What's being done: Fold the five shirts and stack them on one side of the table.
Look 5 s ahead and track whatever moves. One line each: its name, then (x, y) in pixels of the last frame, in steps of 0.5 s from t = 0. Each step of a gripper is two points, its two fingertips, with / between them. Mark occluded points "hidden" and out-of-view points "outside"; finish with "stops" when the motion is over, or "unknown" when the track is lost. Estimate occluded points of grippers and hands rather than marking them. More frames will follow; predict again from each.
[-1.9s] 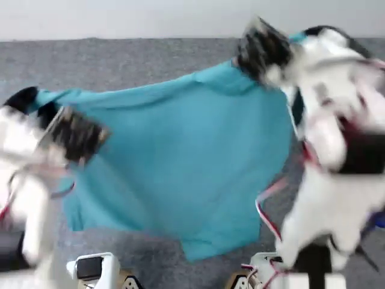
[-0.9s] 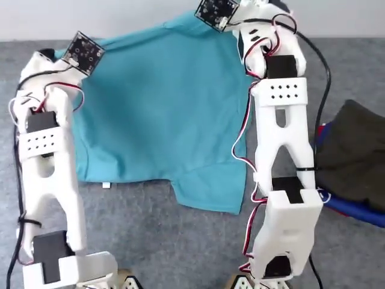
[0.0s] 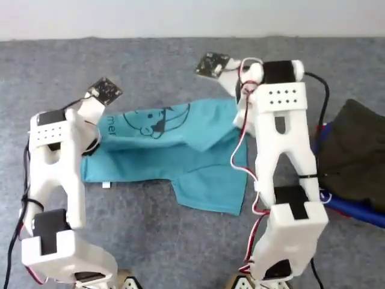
teal printed T-shirt: (170, 151) (169, 152) (169, 153) (168, 154) (168, 154) (168, 153) (168, 153) (168, 154) stops
left gripper: (90, 146)/(94, 146) (84, 154)/(92, 153) (78, 162)/(89, 159) (71, 155)/(82, 153) (72, 155)/(82, 153) (58, 161)/(69, 158) (37, 167)/(48, 163) (34, 169)/(45, 165) (43, 165)/(54, 162) (59, 164)/(69, 161) (82, 173)/(90, 172)
right gripper: (238, 125)/(242, 125) (235, 140)/(242, 142) (233, 155)/(242, 159) (228, 145)/(239, 150) (219, 153)/(231, 160) (199, 180)/(211, 187) (180, 195)/(193, 200) (174, 189)/(187, 195) (181, 174)/(193, 179) (195, 157)/(206, 162) (219, 141)/(228, 146)

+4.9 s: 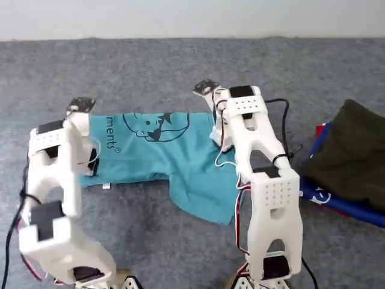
teal printed T-shirt: (166, 157) (166, 151) stops
left gripper: (85, 175)/(93, 174) (69, 164)/(78, 163) (76, 140)/(85, 139) (80, 134)/(89, 132) (61, 126)/(71, 123) (79, 134)/(89, 132) (97, 142)/(107, 140) (92, 143)/(102, 141) (99, 137)/(109, 135) (160, 155)/(169, 156) (210, 193)/(216, 199)
right gripper: (217, 145)/(226, 151) (227, 125)/(236, 129) (218, 117)/(227, 122) (212, 122)/(222, 126) (213, 125)/(223, 129) (218, 138)/(228, 144) (223, 152)/(232, 160) (240, 156)/(249, 165) (248, 144)/(258, 153) (297, 153)/(309, 161) (322, 197)/(335, 202)

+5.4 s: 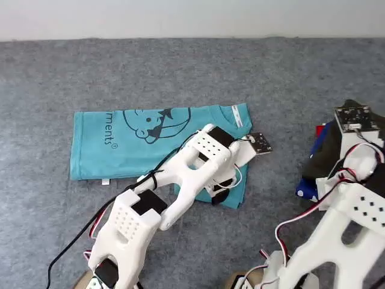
teal printed T-shirt: (166, 149) (163, 145) (160, 141) (158, 140) stops
left gripper: (211, 198)/(215, 204) (215, 173)/(219, 176) (208, 146)/(213, 149) (191, 136)/(197, 138) (178, 125)/(186, 127) (173, 128)/(182, 131) (170, 135)/(178, 139) (192, 134)/(200, 138) (220, 141)/(228, 145) (202, 148)/(213, 151) (143, 148)/(162, 149)

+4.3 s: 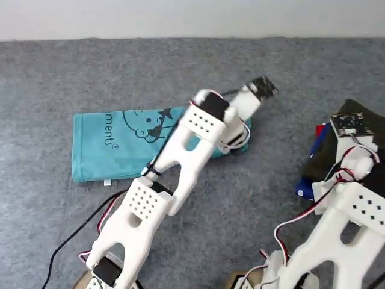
teal printed T-shirt: (156, 140) (156, 140) (156, 140) (157, 139) (159, 138) (161, 138) (170, 138) (185, 138) (194, 138) stops
left gripper: (226, 148)/(233, 152) (167, 148)/(182, 150) (107, 149)/(132, 148) (78, 145)/(104, 144) (95, 135)/(112, 135) (111, 126)/(120, 125) (146, 125)/(152, 124) (193, 128)/(199, 129) (220, 135)/(227, 136) (218, 147)/(225, 148) (215, 159)/(223, 160)
right gripper: (319, 209)/(332, 213) (319, 209)/(332, 213) (319, 209)/(332, 213) (319, 209)/(332, 213) (319, 209)/(332, 213) (319, 209)/(332, 213) (318, 211)/(331, 214) (316, 214)/(329, 217) stops

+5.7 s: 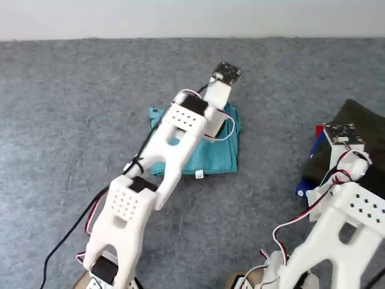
teal printed T-shirt: (194, 138) (194, 138) (194, 138) (194, 138) (194, 138) (194, 138) (194, 139) (195, 139) (195, 140) (209, 139) (231, 138)
left gripper: (209, 138)/(217, 140) (232, 137)/(239, 140) (205, 114)/(212, 116) (204, 114)/(212, 116) (204, 115)/(212, 117) (137, 99)/(147, 98) (89, 104)/(100, 102) (54, 123)/(64, 120) (18, 142)/(29, 139) (5, 150)/(15, 147) (5, 150)/(16, 146)
right gripper: (315, 216)/(327, 219) (315, 216)/(327, 219) (315, 216)/(327, 219) (313, 218)/(325, 221) (311, 220)/(324, 223) (287, 210)/(300, 214) (264, 195)/(278, 198) (240, 176)/(257, 177) (217, 157)/(236, 155) (226, 142)/(241, 141) (256, 130)/(264, 132)

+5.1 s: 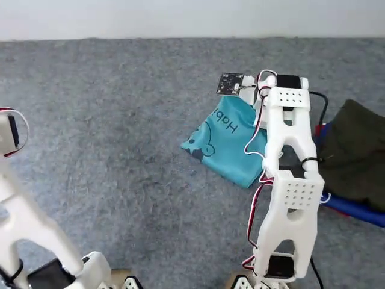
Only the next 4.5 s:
teal printed T-shirt: (236, 137) (236, 137) (236, 137) (236, 137) (240, 134) (244, 131) (248, 128) (285, 140) (321, 153) (358, 165)
left gripper: (5, 150)/(16, 146) (5, 150)/(16, 146) (5, 150)/(16, 146) (5, 150)/(16, 146) (5, 150)/(16, 146) (5, 150)/(16, 146) (5, 150)/(16, 146) (9, 156)/(20, 152) (13, 162)/(24, 158) (17, 169)/(28, 164)
right gripper: (262, 127)/(269, 130) (258, 112)/(268, 115) (241, 131)/(254, 128) (235, 119)/(270, 126) (239, 120)/(265, 125) (243, 120)/(260, 124) (247, 120)/(256, 122) outside outside outside

